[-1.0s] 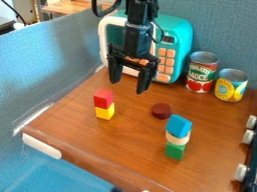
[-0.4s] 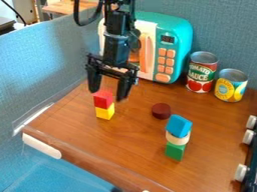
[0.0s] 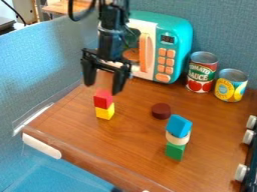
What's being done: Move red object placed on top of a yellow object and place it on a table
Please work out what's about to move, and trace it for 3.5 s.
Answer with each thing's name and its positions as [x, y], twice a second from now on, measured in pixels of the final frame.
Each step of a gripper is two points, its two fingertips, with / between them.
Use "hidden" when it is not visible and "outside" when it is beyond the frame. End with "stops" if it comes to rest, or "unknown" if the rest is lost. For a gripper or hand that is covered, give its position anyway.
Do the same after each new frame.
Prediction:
red cube: [103, 99] [103, 99] [104, 99] [106, 100] [113, 101] [126, 108] [131, 128] [130, 129]
black robot gripper: [88, 85]/[115, 95] [85, 83]/[110, 91] [89, 89]/[112, 95] [95, 99]/[114, 104] [103, 103]/[120, 108] [115, 110]/[133, 117] [119, 126]/[139, 134] [115, 119]/[140, 129]

